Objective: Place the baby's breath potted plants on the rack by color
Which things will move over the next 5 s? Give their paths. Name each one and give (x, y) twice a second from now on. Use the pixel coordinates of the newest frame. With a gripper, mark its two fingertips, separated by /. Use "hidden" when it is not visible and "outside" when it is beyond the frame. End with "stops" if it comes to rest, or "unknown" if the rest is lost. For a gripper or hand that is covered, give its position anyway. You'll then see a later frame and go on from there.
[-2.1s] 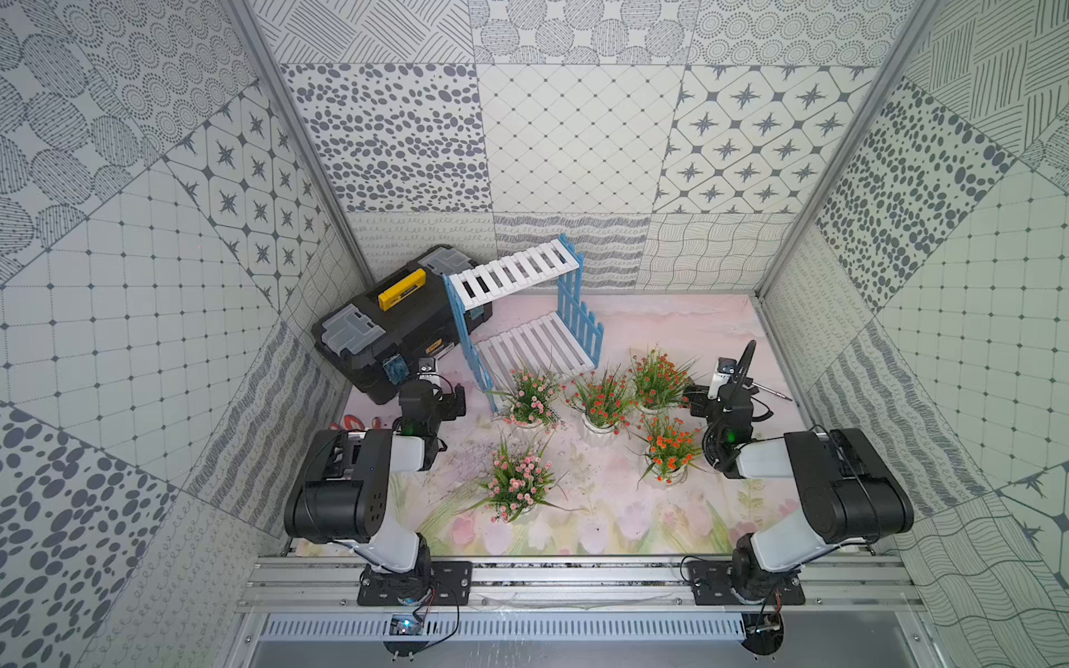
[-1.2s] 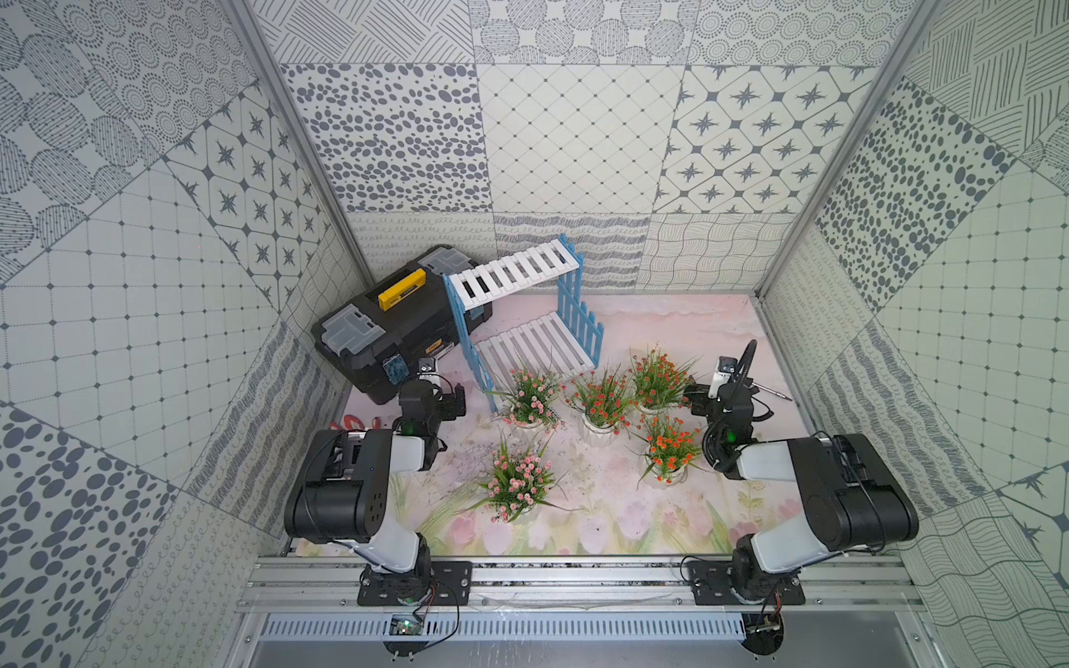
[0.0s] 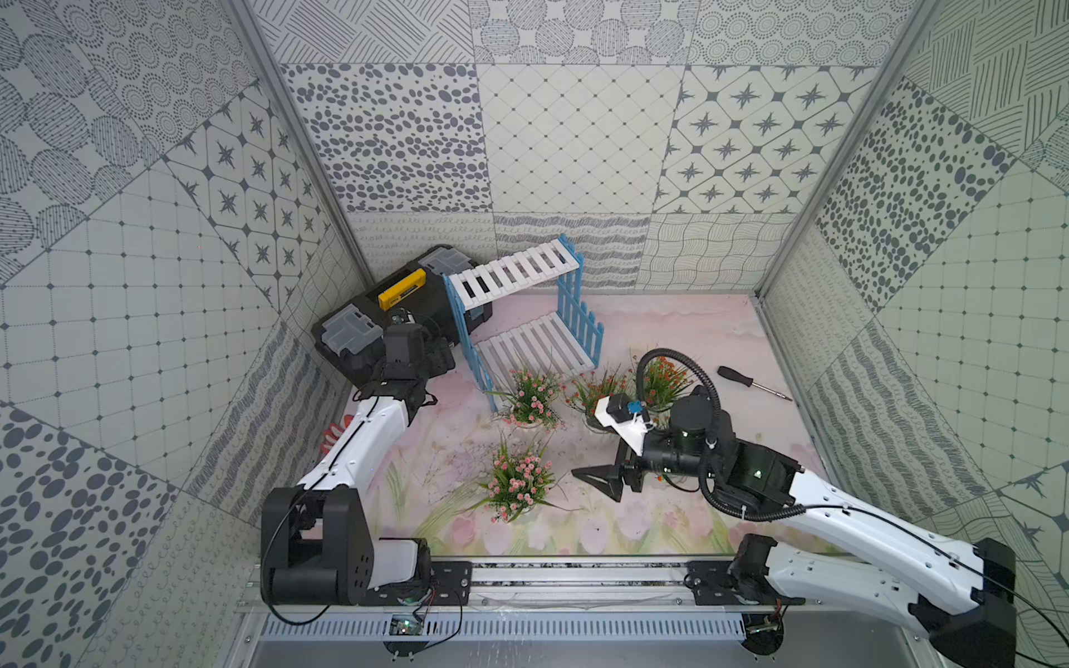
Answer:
pink-flowered potted plant: (518, 483) (518, 483) (518, 483) (513, 483) (505, 484) (499, 487) (496, 489) (495, 486) (496, 485) (499, 475) (490, 431)
robot's left gripper: (407, 358)/(444, 346) (423, 408)/(458, 390) (425, 428)/(458, 407) (429, 433)/(461, 412) (429, 433)/(461, 411) (430, 440)/(462, 418) stops
robot's right gripper: (574, 472)/(588, 424) (549, 535)/(559, 484) (530, 523)/(548, 476) (517, 525)/(536, 479) (503, 521)/(522, 476) (491, 522)/(510, 476) (480, 519)/(500, 473) (480, 510)/(498, 471) (485, 512)/(502, 473) (488, 504)/(507, 462) (474, 452)/(498, 411)

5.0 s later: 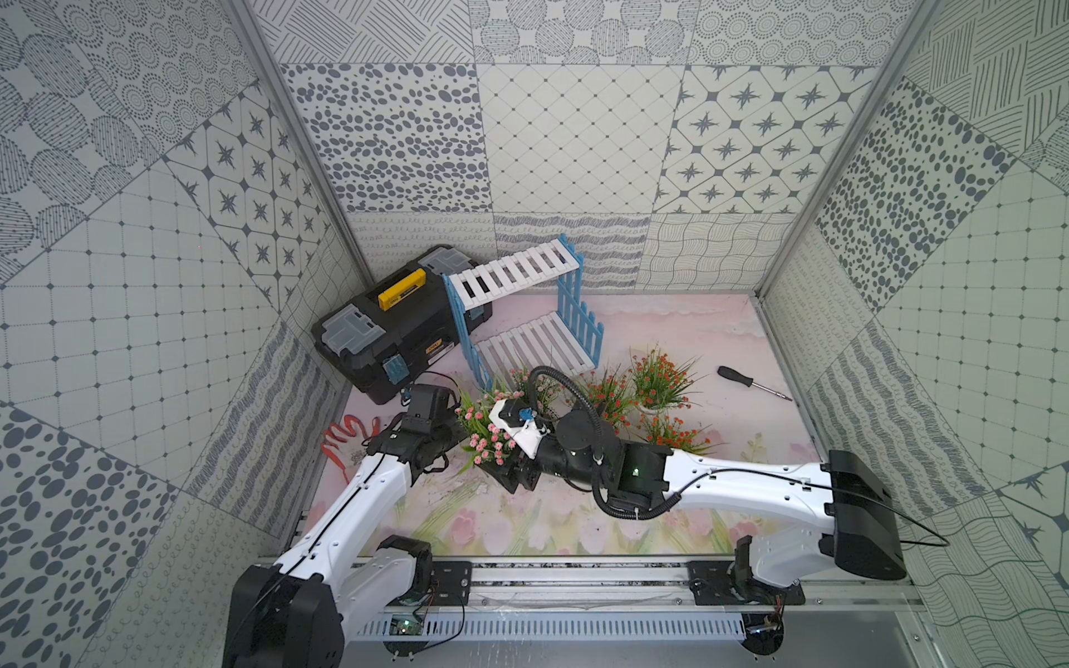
pink-flowered potted plant: (489, 438) (493, 351) (495, 304) (501, 269) (513, 240) (523, 228) (538, 219) stops
robot's right gripper: (475, 457)/(497, 416) (479, 373)/(506, 341) (481, 323)/(508, 295) (486, 285)/(513, 259) (492, 257)/(519, 232) (502, 242)/(530, 220) (521, 232)/(550, 212) (520, 232)/(549, 212) (520, 227)/(553, 203) (519, 226)/(551, 203) (523, 213)/(556, 189)

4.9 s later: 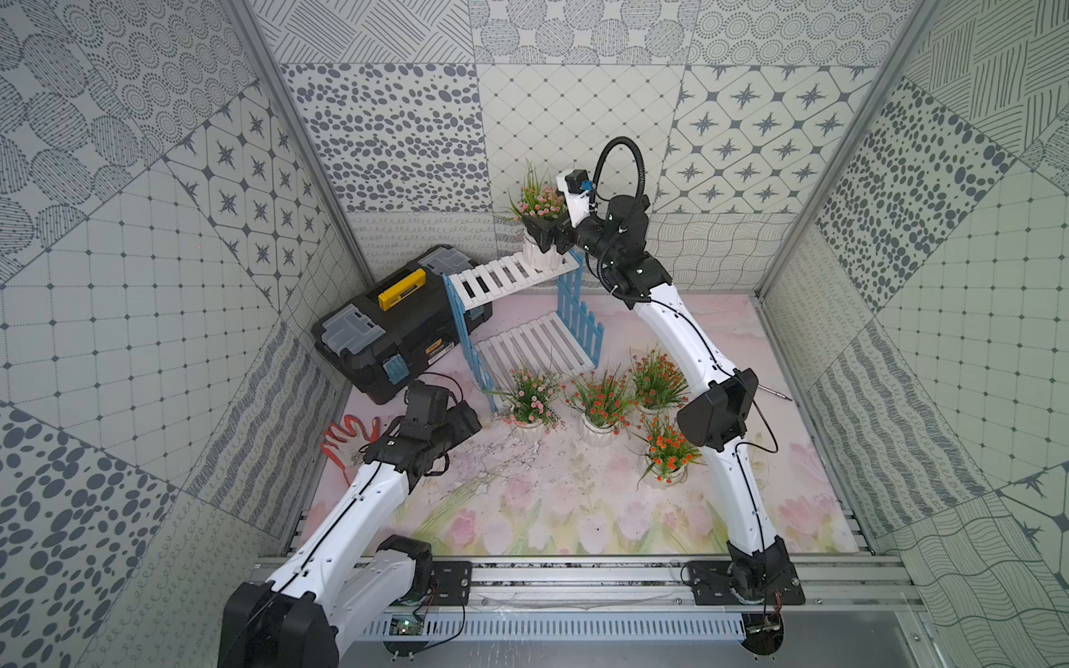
robot's right gripper: (523, 214)/(556, 189) (534, 195)/(569, 167) (586, 336)/(621, 308) (551, 455)/(582, 427) (517, 469)/(554, 445) (507, 442)/(547, 424) (510, 424)/(550, 410) (509, 421)/(547, 407) (506, 415)/(544, 401) (504, 405)/(542, 392) (505, 401)/(539, 390)

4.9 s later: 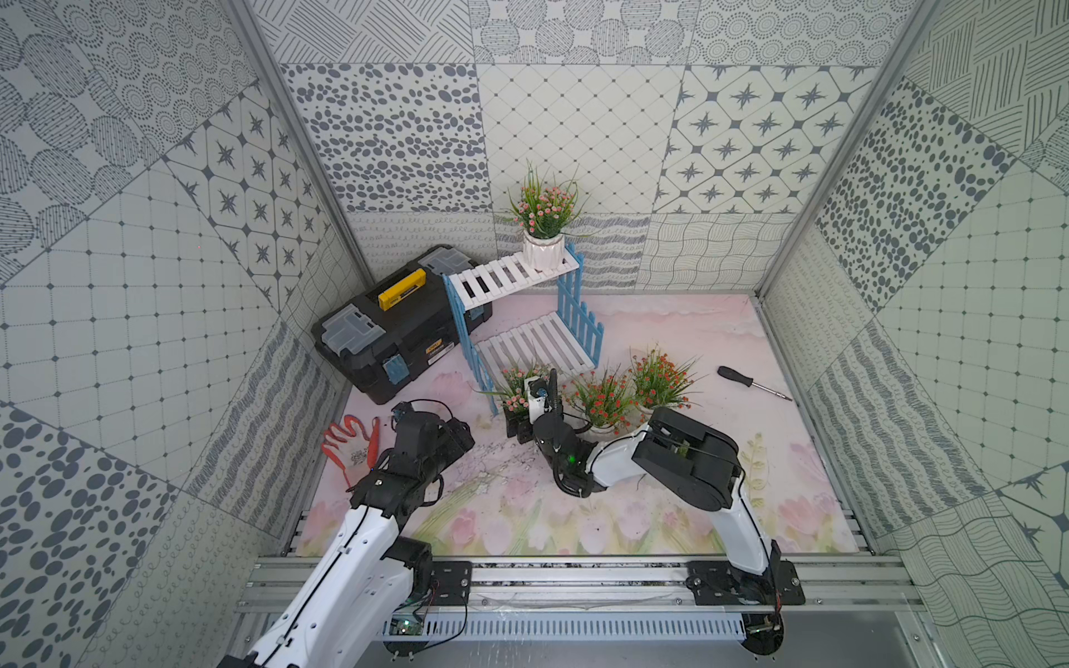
pink-flowered potted plant: (523, 394) (526, 399) (526, 402) (511, 369) (496, 316) (484, 274) (481, 258) (480, 247) stops
robot's right gripper: (505, 401)/(539, 390) (510, 409)/(544, 394) (515, 415)/(548, 393) (498, 384)/(530, 359) (481, 315)/(514, 291) (462, 288)/(493, 264) (460, 264)/(490, 240) (464, 253)/(492, 231) (465, 250)/(497, 225) (467, 248)/(498, 222) (472, 274)/(499, 249)

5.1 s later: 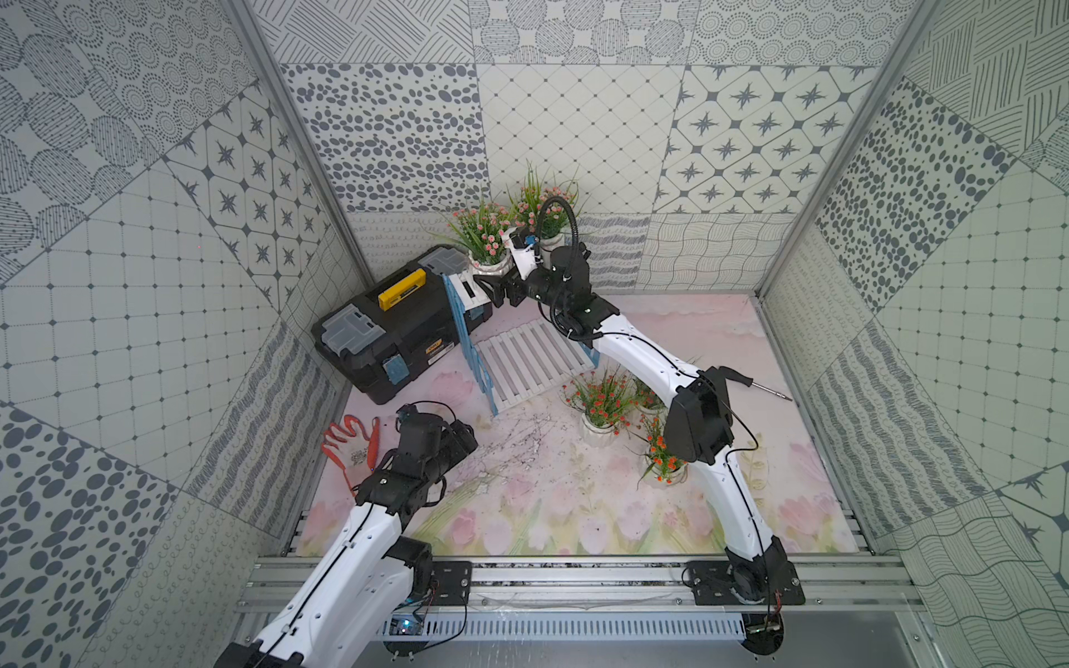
robot's left gripper: (440, 453)/(470, 430) (440, 453)/(470, 430) (441, 453)/(470, 430) (443, 451)/(473, 430) (505, 444)/(543, 451) (564, 428)/(596, 451) (589, 420)/(618, 449) (593, 408)/(624, 438) (595, 401)/(626, 428) (602, 398)/(633, 425) (607, 394)/(635, 417)
robot's right gripper: (473, 276)/(501, 250) (483, 287)/(511, 261) (512, 308)/(539, 280) (570, 375)/(603, 356) (632, 374)/(667, 367) (662, 371)/(696, 368) (666, 375)/(698, 367) (665, 381)/(695, 371) stops

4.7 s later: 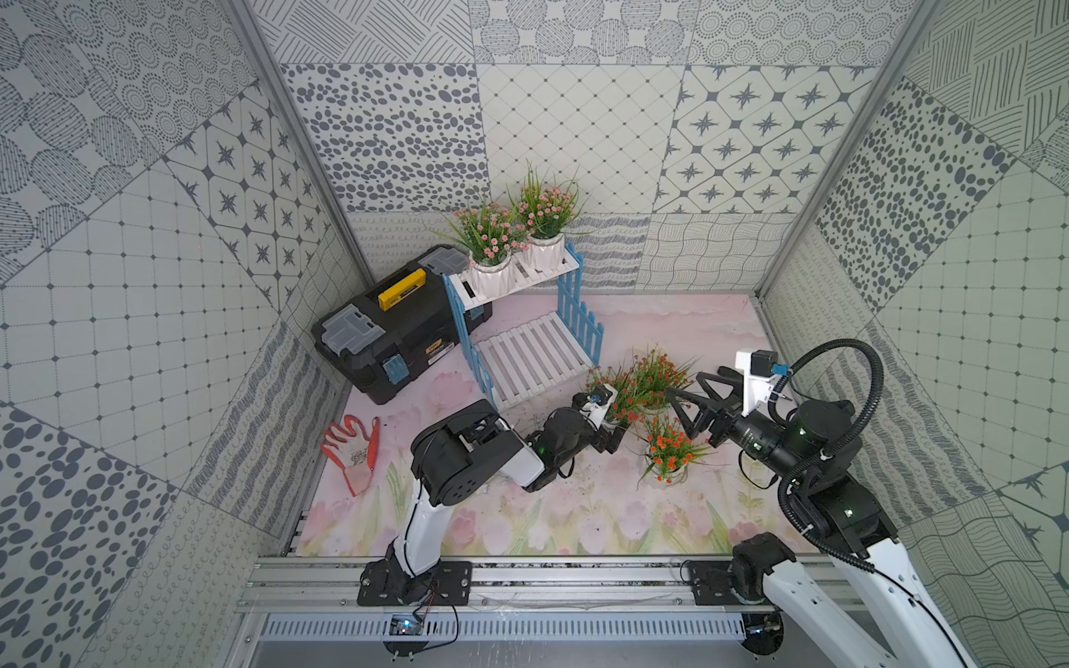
orange-flowered potted plant: (616, 397) (610, 397) (603, 396) (595, 387) (584, 367) (565, 342) (545, 329) (539, 323) (540, 316) stops
robot's left gripper: (605, 396)/(634, 421) (607, 394)/(634, 416) (593, 397)/(621, 418) (579, 390)/(611, 409) (567, 366)/(601, 378) (546, 342)/(581, 347) (520, 336)/(553, 334) (522, 333)/(554, 330) (525, 324)/(556, 321) (528, 316)/(559, 313) (530, 316)/(563, 315)

